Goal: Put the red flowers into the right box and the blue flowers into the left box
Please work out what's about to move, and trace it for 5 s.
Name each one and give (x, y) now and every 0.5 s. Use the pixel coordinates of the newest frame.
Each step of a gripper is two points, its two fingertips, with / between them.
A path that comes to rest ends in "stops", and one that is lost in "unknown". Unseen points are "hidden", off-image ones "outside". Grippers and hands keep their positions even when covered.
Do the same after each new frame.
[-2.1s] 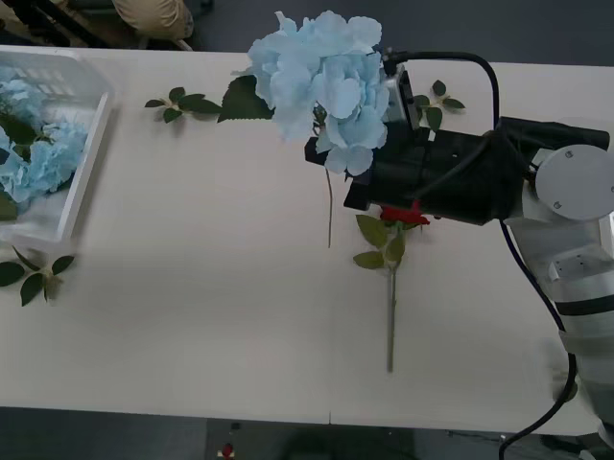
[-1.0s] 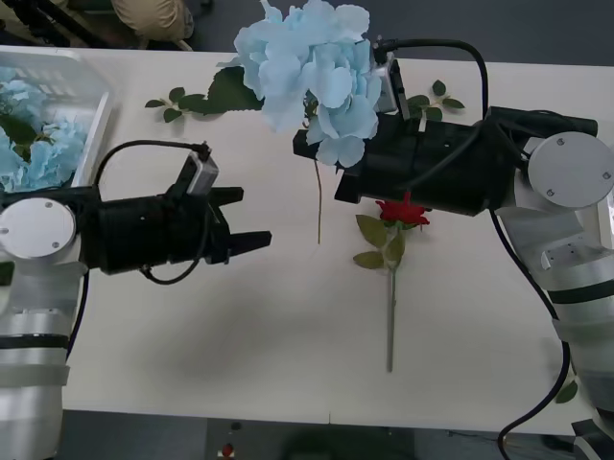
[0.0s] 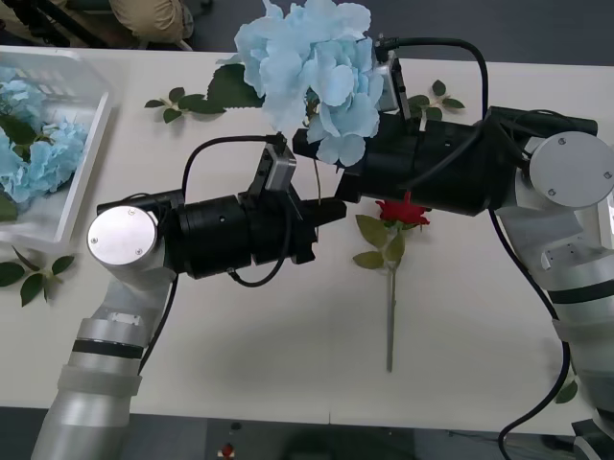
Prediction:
blue hydrangea: (304, 87) (285, 78) (265, 69) (246, 59) (11, 15) hidden (2, 126) (5, 130) (9, 133) stops
red rose: (392, 249) (392, 249) (392, 249) (392, 249) (392, 249) (392, 249) (392, 249) (393, 247) (394, 244) (407, 234) (473, 191)
robot's left gripper: (344, 206)/(344, 206) (345, 204)/(344, 204) (345, 203)/(345, 203) (280, 176)/(280, 176) (51, 124)/(50, 124) outside outside outside outside outside outside
robot's right gripper: (293, 137)/(294, 137) (298, 139)/(302, 132) (303, 155)/(325, 110) (342, 196)/(354, 153) (451, 225)/(464, 222) (398, 205)/(443, 215) (371, 227)/(418, 228) (367, 244)/(410, 245) (386, 248)/(398, 248) (394, 240)/(394, 240) (451, 200)/(452, 200)

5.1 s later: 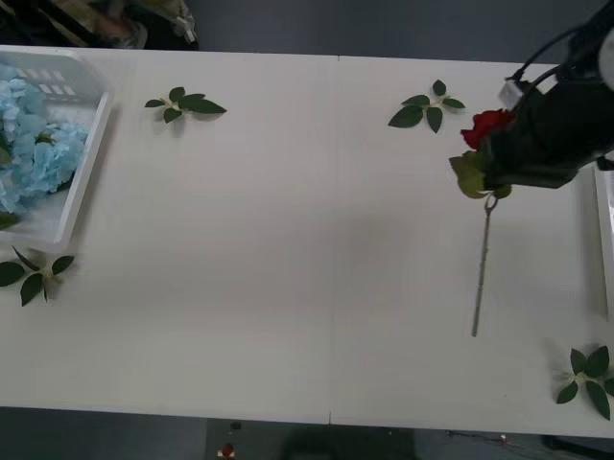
robot's left gripper: outside (126, 169)/(84, 142) (241, 238)/(208, 194) (272, 265)/(250, 209) (284, 271)/(264, 213) (294, 278)/(274, 218) stops
robot's right gripper: (491, 183)/(492, 184) outside outside outside outside outside outside (558, 199)/(558, 163) (462, 200)/(456, 163) (446, 210)/(439, 174) (418, 238)/(404, 202)

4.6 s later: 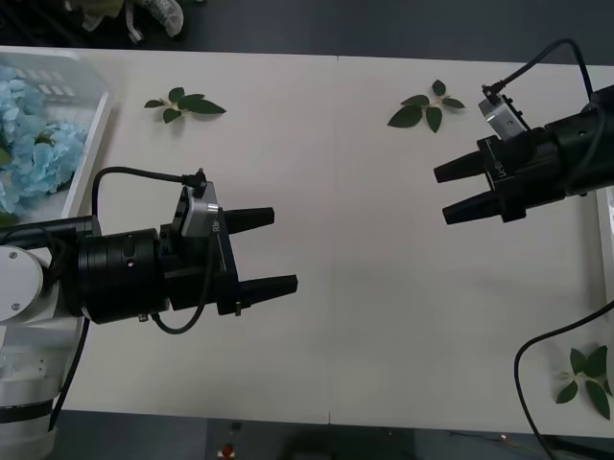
robot's right gripper: (443, 212)/(436, 177) (414, 247)/(398, 211) (425, 287)/(400, 250) (426, 277)/(402, 240) (410, 257)/(392, 220) (407, 253)/(391, 217) stops

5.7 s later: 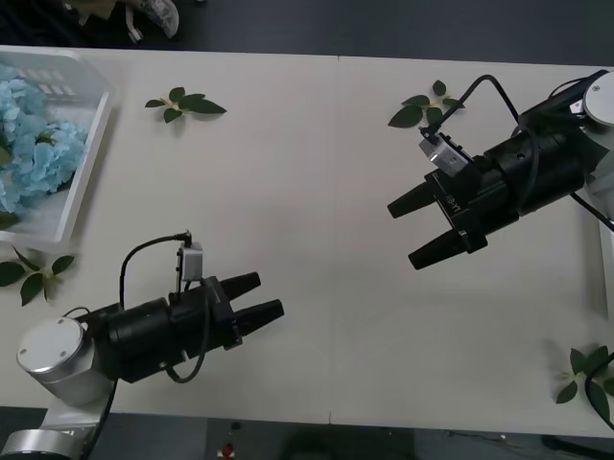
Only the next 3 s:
robot's left gripper: (281, 305)/(262, 279) (281, 302)/(262, 276) (281, 302)/(262, 276) (281, 302)/(262, 276) (281, 302)/(262, 276) (281, 302)/(262, 275) (254, 238)/(235, 200)

